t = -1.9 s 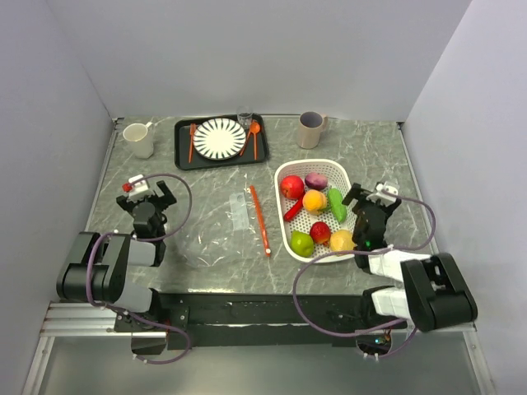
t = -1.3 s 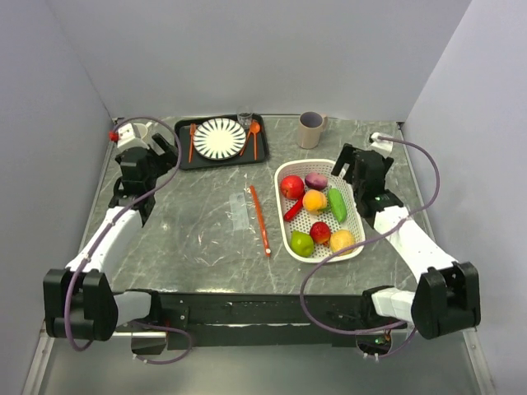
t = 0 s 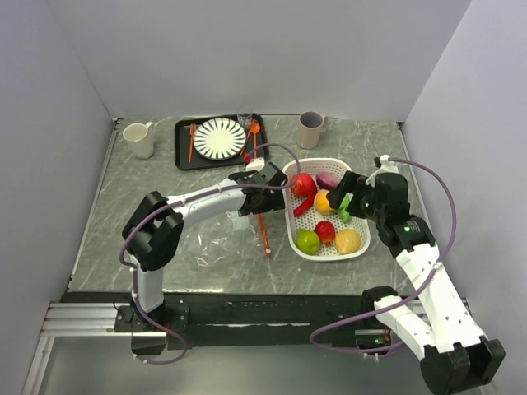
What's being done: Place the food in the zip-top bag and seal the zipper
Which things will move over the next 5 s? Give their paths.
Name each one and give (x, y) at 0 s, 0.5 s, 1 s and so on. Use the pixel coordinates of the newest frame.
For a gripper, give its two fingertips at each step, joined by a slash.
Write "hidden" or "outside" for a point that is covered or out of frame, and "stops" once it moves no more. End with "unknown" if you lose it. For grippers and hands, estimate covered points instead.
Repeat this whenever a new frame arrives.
robot's left gripper: (250, 212)/(276, 207) (240, 218)/(265, 213) (252, 215)/(267, 212) (260, 216)/(264, 215) (255, 219)/(264, 218) (250, 215)/(262, 213) (252, 216)/(262, 215) (256, 217)/(257, 216) (255, 207)/(255, 207) (261, 206)/(261, 206) (266, 203)/(266, 203)
robot's right gripper: (329, 194)/(354, 202) (326, 198)/(350, 206) (325, 205)/(349, 212) (324, 206)/(348, 213) (323, 207)/(348, 214) (323, 208)/(348, 215) (323, 208)/(348, 215) (323, 206)/(348, 212) (312, 207)/(333, 213) (282, 212)/(290, 215) (271, 211)/(276, 213)

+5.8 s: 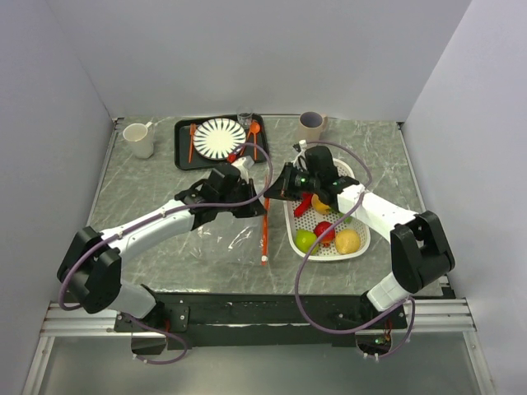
clear zip-top bag with orange zipper: (226, 226) (227, 223) (227, 218) (227, 213) (227, 210) (232, 207) (233, 206) (229, 208) stops
robot's left gripper: (266, 212)/(266, 212) (265, 211)/(265, 211) (262, 209)/(262, 209) (256, 206)/(256, 206) (258, 206)/(258, 206) (249, 201)/(249, 201) (221, 184)/(221, 184) (242, 208)/(266, 205) (235, 211)/(264, 211) (231, 210)/(260, 212) (240, 208)/(257, 209)
robot's right gripper: (265, 194)/(265, 194) (267, 192)/(267, 192) (267, 192)/(270, 193) (270, 196)/(275, 199) (264, 201)/(268, 203) (266, 200)/(266, 200) (266, 203)/(266, 203) (260, 199)/(260, 199) stops

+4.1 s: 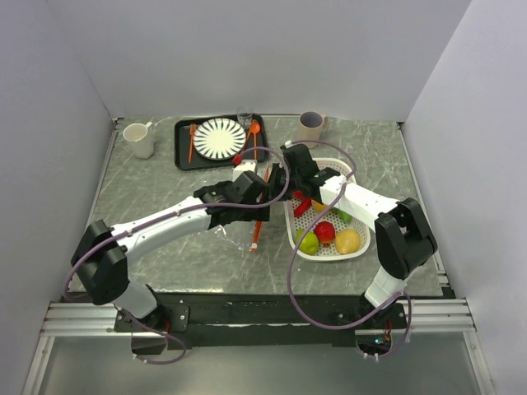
orange fruit: (324, 201) (324, 201) (324, 201) (324, 201) (324, 201) (324, 201) (324, 200) (322, 198) (318, 196) (315, 195) (284, 194)
robot's left gripper: (236, 211)/(265, 212) (231, 209)/(259, 211) (245, 209)/(252, 210) (238, 204)/(238, 204) (225, 200)/(225, 200) (233, 204)/(233, 204) (237, 201)/(237, 201) (241, 202)/(241, 202) stops
robot's right gripper: (260, 197)/(260, 197) (261, 198)/(261, 198) (260, 195)/(260, 195) (264, 201)/(264, 201) (261, 202)/(264, 202) (278, 183)/(295, 186) (315, 197)/(335, 205) (315, 191)/(334, 199) (311, 192)/(330, 199) (311, 196)/(327, 203) (283, 190)/(299, 194)

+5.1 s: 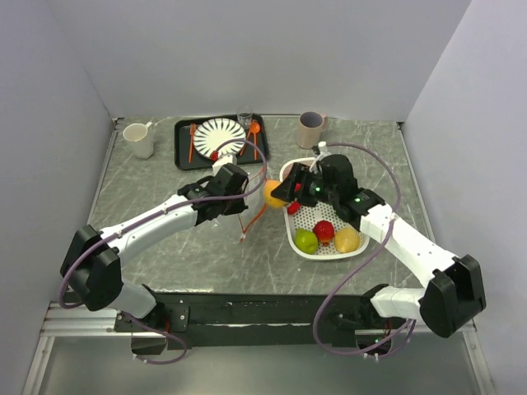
orange fruit: (276, 193) (258, 199) (241, 205) (225, 207) (216, 204) stops
robot's right gripper: (273, 193)/(288, 196) (259, 192)/(274, 196) (255, 190)/(273, 193) (260, 184)/(283, 186) (293, 184)/(315, 192) (292, 184)/(314, 191) (287, 179)/(309, 185) (288, 178)/(308, 184) (290, 184)/(307, 189) (289, 182)/(311, 187) (291, 178)/(311, 183)

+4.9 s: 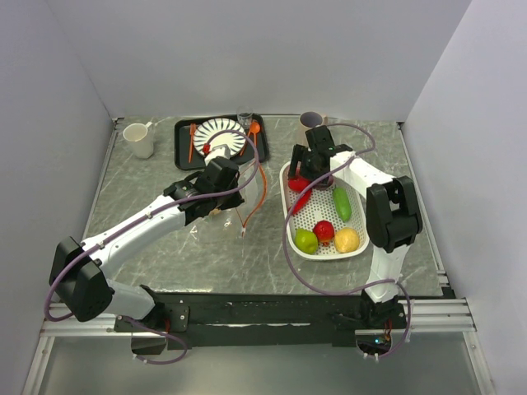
clear zip-top bag with orange zipper: (226, 206) (226, 205) (227, 205) (230, 206) (231, 207) (232, 209) (231, 208) (235, 196) (232, 194) (211, 187) (199, 186)
orange fruit: (216, 204) (215, 204) (215, 203) hidden hidden (214, 205) (212, 207) (229, 203) (227, 198) (205, 192) (191, 190)
large red pomegranate: (300, 180) (300, 181) (301, 182) (283, 191) (268, 192) (257, 201) (232, 213) (228, 224) (226, 219) (203, 214) (188, 212)
robot's left gripper: (241, 197)/(241, 197) (241, 197)/(241, 197) (242, 199)/(242, 199) (246, 203)/(246, 203) (247, 204)/(247, 204) (245, 197)/(245, 197) (242, 197)/(242, 197) (224, 189)/(224, 189) (241, 201)/(241, 201) (216, 175)/(216, 175) (185, 175)/(185, 175)
robot's right gripper: (290, 177)/(312, 183) (291, 178)/(309, 183) (293, 179)/(311, 183) (279, 186)/(297, 190) (260, 193)/(276, 196) (257, 188)/(274, 189) (257, 188)/(279, 189) (286, 172)/(311, 177) (308, 183)/(332, 192) (305, 177)/(328, 187) (303, 175)/(326, 184)

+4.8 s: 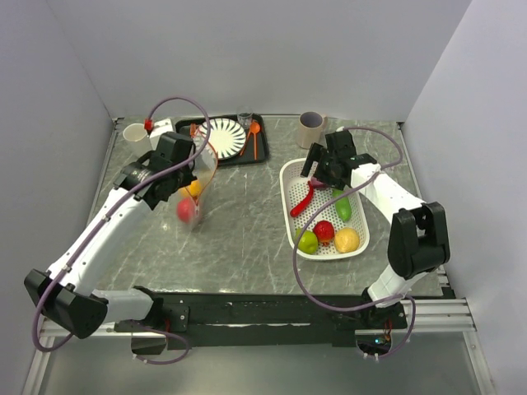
clear zip-top bag with orange zipper: (196, 183) (204, 193) (207, 198) (209, 198) (210, 198) (210, 198) (212, 199) (218, 203) (221, 204) stops
orange fruit: (190, 188) (194, 195) (195, 195) (196, 196) (198, 196) (198, 196) (200, 196) (205, 197) (208, 197) stops
large red pomegranate: (188, 210) (190, 217) (190, 219) (190, 219) (191, 219) (191, 219) (193, 220) (197, 220) (199, 221) (202, 222) (203, 224)
purple onion: (320, 179) (320, 179) (320, 179) (320, 179) (320, 179) (318, 178) (308, 173) (277, 177) (259, 181) (257, 183) (233, 199)
robot's left gripper: (184, 175)/(184, 175) (205, 188)/(205, 188) (219, 191)/(219, 191) (224, 191)/(224, 191) (225, 190)/(225, 190) (226, 191)/(226, 191) (229, 193)/(229, 193) (237, 198)/(237, 198) (239, 196)/(239, 196) (238, 194)/(238, 194) (235, 190)/(235, 190)
robot's right gripper: (303, 175)/(326, 184) (307, 175)/(330, 185) (310, 180)/(333, 190) (310, 175)/(332, 186) (315, 175)/(330, 183) (314, 177)/(329, 184) (304, 169)/(319, 175) (270, 175)/(284, 179) (254, 176)/(268, 179) (254, 183)/(269, 185) (251, 180)/(272, 182)

